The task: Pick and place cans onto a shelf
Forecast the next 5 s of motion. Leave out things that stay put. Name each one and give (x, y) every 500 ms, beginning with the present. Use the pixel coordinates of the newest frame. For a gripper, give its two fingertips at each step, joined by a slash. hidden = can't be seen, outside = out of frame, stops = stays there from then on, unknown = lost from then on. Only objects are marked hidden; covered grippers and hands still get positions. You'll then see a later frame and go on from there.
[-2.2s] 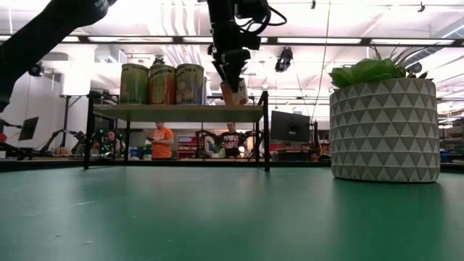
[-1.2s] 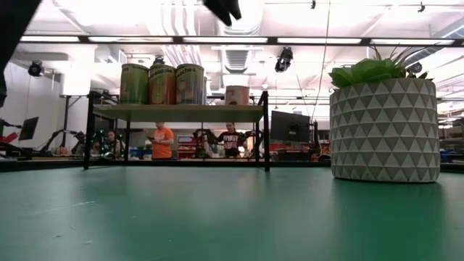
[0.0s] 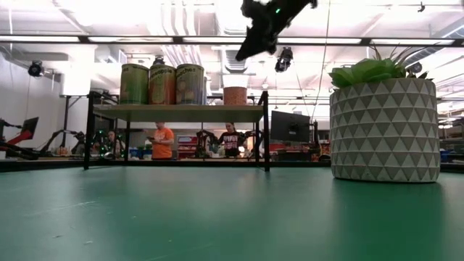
robot's left gripper: outside outside outside outside (145, 8)/(145, 8) outside outside outside outside (10, 83)/(22, 75) outside/(37, 117)
robot's right gripper: (236, 58)/(236, 58) (225, 86)/(225, 86) (230, 89)/(230, 89) (231, 96)/(231, 96) (230, 57)/(230, 57) (236, 16)/(236, 16) outside outside stops

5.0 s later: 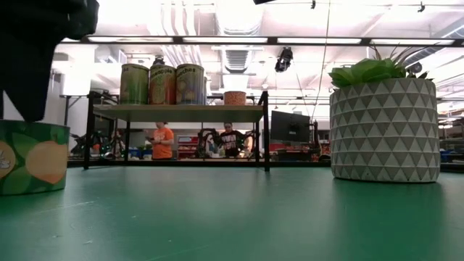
small green fruit can: (28, 157) (28, 157) (67, 128) (164, 56) (215, 48) (235, 59) (236, 78) (238, 94) stops
robot's left gripper: outside/(37, 117) (18, 134)/(55, 132) (30, 130)/(56, 129) (154, 57)/(172, 43) (208, 44)/(224, 37) (224, 58)/(241, 55) (226, 79)/(242, 79) (228, 83)/(246, 84) (230, 83)/(247, 84) (230, 40)/(240, 41) outside
robot's right gripper: outside outside (258, 1)/(258, 1) (282, 14)/(282, 14) outside outside outside outside outside outside outside

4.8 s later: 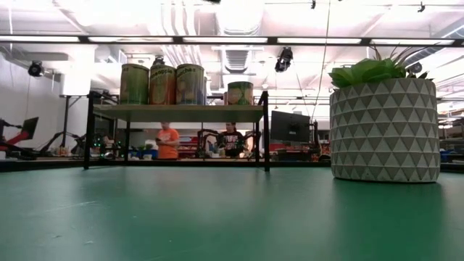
robot's left gripper: (220, 4)/(217, 2) outside outside outside outside outside outside stops
robot's right gripper: outside (283, 41)/(283, 41) (255, 75)/(255, 75) (251, 84)/(251, 84) (257, 85)/(257, 85) (251, 91)/(251, 91) (246, 81)/(246, 81) (245, 84)/(245, 84) (244, 95)/(244, 95) (248, 83)/(248, 83) (233, 78)/(233, 78)

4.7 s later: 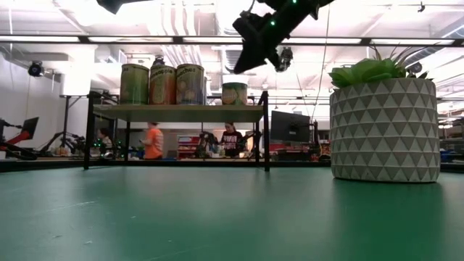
robot's left gripper: outside outside outside outside outside outside outside outside outside outside (110, 13)/(110, 13)
robot's right gripper: (234, 71)/(234, 71) (236, 82)/(236, 82) (236, 77)/(236, 77) (242, 81)/(242, 81) (239, 76)/(239, 76) (231, 90)/(231, 90) (232, 87)/(232, 87) (231, 79)/(231, 79) (231, 21)/(231, 21) (292, 29)/(292, 29) (313, 27)/(313, 27)

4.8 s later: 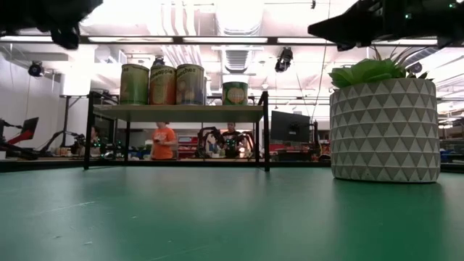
robot's left gripper: outside (117, 26)/(117, 26) (111, 42)/(111, 42) (99, 38)/(99, 38) (98, 47)/(98, 47) (95, 47)/(95, 47) (100, 54)/(100, 54) stops
robot's right gripper: (307, 25)/(307, 26) (317, 31)/(317, 32) (336, 29)/(336, 29) (354, 23)/(354, 23) (366, 23)/(366, 23) (364, 35)/(364, 35) (357, 59)/(357, 59) stops

